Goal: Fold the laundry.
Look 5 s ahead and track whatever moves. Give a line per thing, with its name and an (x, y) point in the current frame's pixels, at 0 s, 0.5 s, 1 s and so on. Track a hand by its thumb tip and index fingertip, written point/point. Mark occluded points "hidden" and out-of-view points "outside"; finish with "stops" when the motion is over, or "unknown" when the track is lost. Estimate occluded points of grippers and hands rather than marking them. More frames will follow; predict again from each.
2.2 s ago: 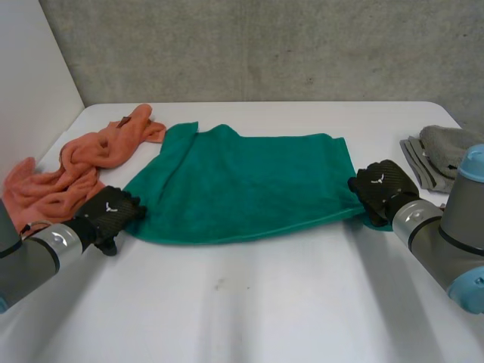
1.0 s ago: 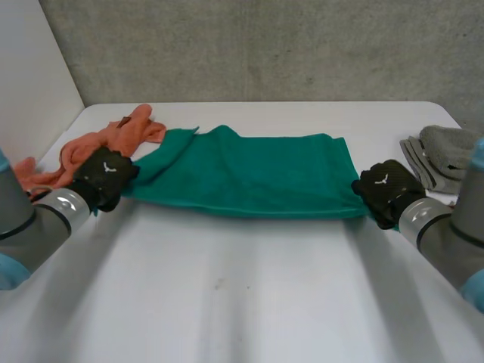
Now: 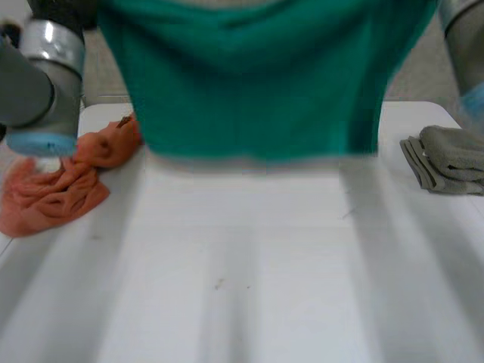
green towel: (261, 72) (253, 134) (245, 196) (241, 201) (247, 206) (260, 217) (262, 216) (260, 213) (264, 211) (276, 215) (252, 220)
left robot hand: (91, 23)/(100, 4) (101, 128)/(115, 99) (111, 232)/(129, 195) (98, 243)/(115, 207) (103, 226)/(119, 191) (123, 200)/(136, 169) (135, 201)/(149, 160) (144, 208)/(162, 153) (151, 213)/(171, 146) (141, 203)/(160, 132) (128, 201)/(146, 129)
right robot hand: outside outside (383, 244)/(356, 211) (384, 250)/(359, 216) (387, 236)/(365, 206) (392, 206)/(375, 181) (394, 212)/(378, 184) (395, 227)/(379, 195) (412, 236)/(396, 200) (368, 195)/(340, 157) (272, 213)/(236, 162)

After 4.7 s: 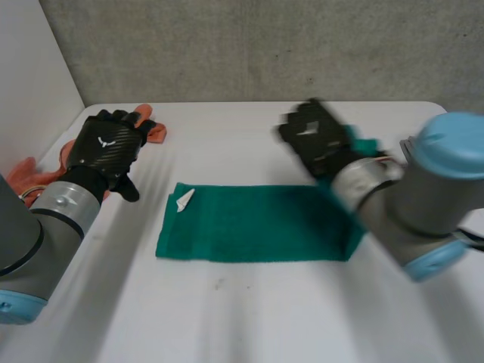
green towel: (276, 216) (236, 223) (256, 228) (259, 232) (257, 238) (256, 242) (255, 242) (255, 242) (255, 242) (265, 232) (274, 222)
left robot hand: (135, 197)/(154, 124) (123, 204)/(141, 132) (141, 207)/(162, 135) (146, 203)/(167, 130) (202, 226)/(223, 154) (232, 235)/(255, 165) (231, 197)/(274, 119) (230, 203)/(278, 126) (231, 203)/(279, 126) (230, 205)/(278, 128) (229, 207)/(277, 131)
right robot hand: (318, 172)/(281, 132) (242, 240)/(206, 182) (320, 255)/(295, 211) (285, 265)/(255, 228) (275, 254)/(246, 200) (304, 243)/(282, 178) (326, 257)/(309, 188) (281, 281)/(250, 213) (278, 284)/(245, 228) (291, 264)/(260, 213) (303, 243)/(274, 199)

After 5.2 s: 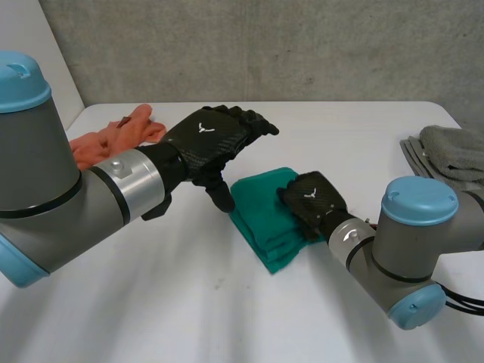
green towel: (278, 218) (279, 213) (323, 198) (395, 175) (467, 151) stops
orange towel: (77, 174) (77, 174) (77, 174) (77, 174) (77, 174) (77, 174) (77, 174) (77, 174) (80, 174) (182, 211) (214, 226)
left robot hand: (228, 208)/(276, 132) (226, 211)/(273, 134) (225, 210)/(272, 133) (226, 208)/(273, 128) (227, 206)/(275, 124) (189, 196)/(218, 118) (151, 187)/(162, 111) (75, 181)/(87, 124) (73, 176)/(82, 144) (208, 221)/(223, 163) (225, 234)/(239, 177)
right robot hand: (308, 235)/(280, 193) (305, 232)/(281, 194) (346, 219)/(328, 183) (415, 198)/(404, 164) (482, 178)/(480, 144) (426, 184)/(421, 130) (367, 191)/(363, 116) (351, 208)/(342, 133) (350, 218)/(338, 145) (351, 210)/(340, 136) (334, 214)/(318, 155)

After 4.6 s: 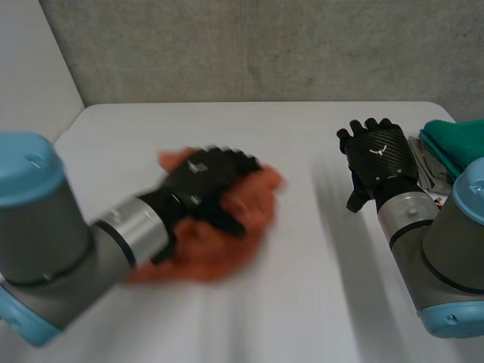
orange towel: (208, 221) (216, 227) (224, 233) (231, 228) (231, 174) (234, 195) (235, 204) (237, 211) (231, 220) (233, 215) (229, 219)
left robot hand: (241, 232)/(258, 166) (221, 234)/(235, 179) (200, 236)/(211, 192) (178, 226)/(186, 193) (146, 169)/(153, 142) (152, 218)/(172, 166) (172, 236)/(203, 195) (161, 232)/(187, 199) (149, 241)/(170, 206) (136, 216)/(150, 182) (129, 206)/(136, 178)
right robot hand: (352, 208)/(340, 134) (330, 216)/(312, 160) (308, 223)/(284, 186) (296, 223)/(267, 199) (320, 194)/(297, 160) (326, 243)/(300, 206) (331, 262)/(300, 221) (327, 243)/(288, 197) (301, 216)/(266, 197) (348, 204)/(316, 180) (376, 222)/(341, 188)

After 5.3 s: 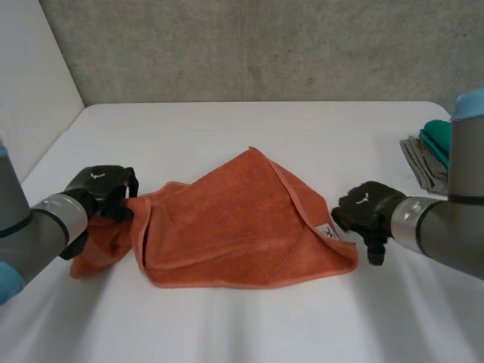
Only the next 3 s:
left robot hand: (130, 216)/(134, 194) (133, 206)/(136, 186) (133, 206)/(135, 186) (129, 196)/(132, 175) (132, 190)/(134, 169) (129, 183)/(131, 163) (130, 183)/(132, 163)
right robot hand: (376, 261)/(335, 214) (344, 268)/(304, 235) (339, 268)/(308, 243) (355, 252)/(319, 218) (349, 285)/(315, 232) (354, 262)/(322, 231) (351, 260)/(318, 232)

